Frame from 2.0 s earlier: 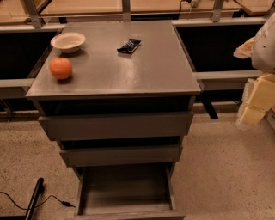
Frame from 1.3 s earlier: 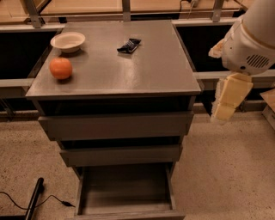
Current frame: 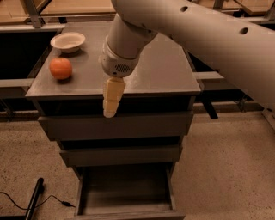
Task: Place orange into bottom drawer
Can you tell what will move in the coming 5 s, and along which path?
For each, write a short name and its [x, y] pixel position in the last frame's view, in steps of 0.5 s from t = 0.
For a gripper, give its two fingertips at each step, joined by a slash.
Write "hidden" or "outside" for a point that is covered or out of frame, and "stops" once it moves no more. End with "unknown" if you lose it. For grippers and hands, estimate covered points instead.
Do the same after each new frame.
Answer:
robot gripper: [109, 115]/[101, 58] [102, 116]/[94, 61] [100, 123]/[92, 75] [99, 120]/[92, 72] [98, 118]/[91, 70] [96, 106]/[90, 56] [88, 93]/[85, 47] [81, 85]/[82, 44] [79, 85]/[80, 45] [73, 83]/[77, 44] [69, 83]/[75, 45]

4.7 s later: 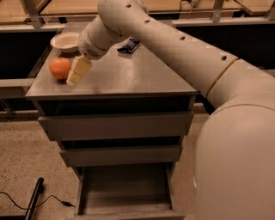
orange: [61, 68] [61, 68] [61, 68] [61, 68] [61, 68] [61, 67] [59, 66] [56, 63] [52, 59] [66, 68] [70, 71]
robot gripper: [71, 83]/[76, 44] [69, 83]/[74, 46] [66, 82]/[71, 47] [62, 82]/[67, 48] [59, 82]/[64, 49] [58, 76]/[62, 57] [56, 75]/[60, 55] [54, 73]/[58, 52] [52, 70]/[55, 47] [65, 82]/[69, 56] [70, 84]/[73, 58]

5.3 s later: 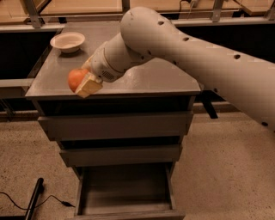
orange: [80, 81] [97, 103] [121, 134] [122, 135] [128, 144] [135, 153] [139, 161] [138, 162] [141, 168] [146, 176] [151, 184]
robot gripper: [80, 94]/[82, 68] [96, 116]/[99, 90] [120, 148]/[124, 119] [121, 149]/[125, 121] [127, 157]/[130, 130] [133, 167]/[137, 140] [137, 174]/[141, 149] [137, 175]/[140, 150] [140, 180]/[143, 156] [145, 187]/[148, 164] [150, 195]/[153, 173]

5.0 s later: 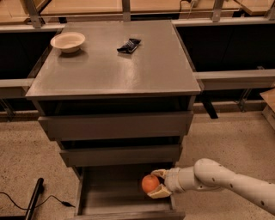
orange: [151, 184] [150, 185] [149, 187] [148, 189] [145, 189] [141, 189] [138, 192] [138, 192] [137, 192] stops
robot gripper: [150, 195]/[153, 173] [148, 195]/[151, 174] [148, 197]/[151, 177] [147, 199]/[151, 179] [144, 198]/[147, 179] [140, 198]/[143, 179] [137, 200]/[140, 181] [137, 200]/[139, 182] [136, 201]/[139, 182] stops

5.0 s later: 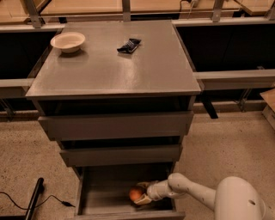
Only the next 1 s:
orange: [137, 194] [137, 197] [139, 204]
robot gripper: [136, 202]/[138, 184] [136, 205]/[138, 183] [137, 211]/[141, 177]

